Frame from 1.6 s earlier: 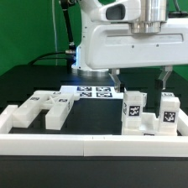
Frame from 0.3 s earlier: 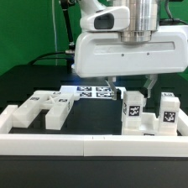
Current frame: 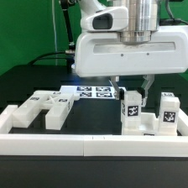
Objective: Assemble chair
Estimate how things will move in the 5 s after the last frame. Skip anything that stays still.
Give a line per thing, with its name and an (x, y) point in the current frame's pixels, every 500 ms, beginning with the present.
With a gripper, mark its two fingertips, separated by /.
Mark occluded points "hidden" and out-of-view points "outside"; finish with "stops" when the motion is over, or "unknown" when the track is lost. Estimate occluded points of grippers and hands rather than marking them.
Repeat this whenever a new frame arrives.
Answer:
white chair leg: (132, 110) (134, 111) (137, 111) (141, 111) (144, 111) (144, 111) (144, 111) (143, 111) (142, 111) (142, 111) (145, 111)
white chair seat: (149, 127) (151, 128) (154, 128) (156, 128) (158, 127) (158, 127) (158, 127) (158, 127) (157, 127) (157, 127) (160, 127)
white chair leg: (169, 115) (172, 116) (176, 116) (178, 115) (181, 114) (181, 114) (181, 114) (180, 114) (179, 115) (179, 114) (182, 114)
gripper: (123, 99)/(139, 98) (125, 98)/(141, 99) (132, 98)/(146, 100) (138, 97)/(148, 101) (132, 96)/(153, 103) (125, 98)/(158, 103) (123, 100)/(159, 101) (125, 101)/(157, 99) (133, 101)/(148, 100) (134, 100)/(150, 101) (140, 100)/(155, 102)

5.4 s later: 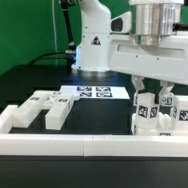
gripper: (145, 99)/(158, 102) (146, 99)/(158, 102) (134, 98)/(166, 103) (131, 100)/(167, 101) (130, 101)/(164, 100) (136, 102)/(154, 100) (138, 101)/(153, 100) (139, 101)/(155, 102) (142, 100)/(156, 103) (144, 99)/(155, 103) (137, 98)/(160, 104)

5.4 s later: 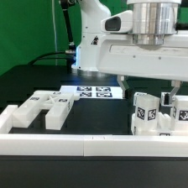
gripper: (130, 99)/(165, 103) (126, 101)/(161, 102) (128, 103)/(159, 100) (137, 102)/(151, 101) (137, 102)/(152, 101) (138, 101)/(154, 102) (143, 101)/(157, 103) (147, 100)/(157, 103) (140, 99)/(161, 105) (133, 99)/(165, 104) (129, 100)/(165, 103)

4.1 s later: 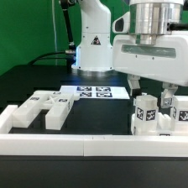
white chair leg: (147, 114) (147, 114) (147, 114) (147, 114) (146, 114) (143, 114) (140, 113) (138, 113) stops
white chair seat: (160, 127) (160, 127) (160, 127) (160, 127) (159, 128) (158, 128) (156, 128) (154, 128) stops
white chair leg: (182, 114) (182, 114) (182, 114) (182, 114) (182, 114) (180, 115) (178, 116) (176, 116) stops
gripper: (139, 98)/(161, 105) (131, 99)/(164, 104) (129, 101)/(165, 103) (129, 102)/(163, 102) (134, 102)/(157, 102) (138, 102)/(154, 102) (134, 101)/(150, 102) (126, 100)/(154, 103) (125, 92)/(160, 95) (124, 84)/(158, 87) (125, 86)/(159, 88)

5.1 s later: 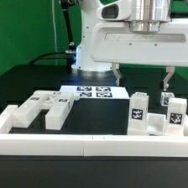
white chair leg: (138, 113) (138, 113) (138, 113) (138, 113) (138, 112) (139, 106) (139, 89) (134, 79) (127, 86) (121, 95) (113, 105)
white chair seat: (154, 128) (154, 128) (154, 128) (154, 128) (154, 127) (154, 121) (154, 106) (150, 94) (143, 93) (138, 94) (130, 97)
white chair leg: (176, 116) (176, 116) (176, 116) (176, 116) (176, 115) (177, 110) (177, 94) (173, 83) (165, 91) (157, 100) (147, 111)
gripper: (125, 88)/(159, 90) (121, 103)/(154, 107) (121, 117)/(154, 121) (119, 121)/(151, 126) (127, 124)/(140, 126) (131, 124)/(133, 124) (131, 98)/(132, 98) (126, 91)/(128, 91) (120, 87)/(122, 87) (113, 86)/(115, 86) (108, 88)/(109, 88)

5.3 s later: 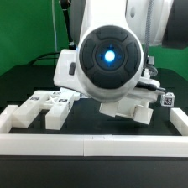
white chair leg: (110, 107) (101, 111) stops
white chair leg: (143, 114) (123, 119) stops
gripper: (105, 86)/(106, 86) (97, 84)/(114, 87) (88, 83)/(116, 89) (75, 83)/(104, 88) (75, 83)/(105, 88) (67, 90)/(99, 91) (57, 92)/(90, 94) (47, 97)/(79, 98) (42, 100)/(74, 102) (40, 102)/(71, 104) (40, 103)/(71, 104)

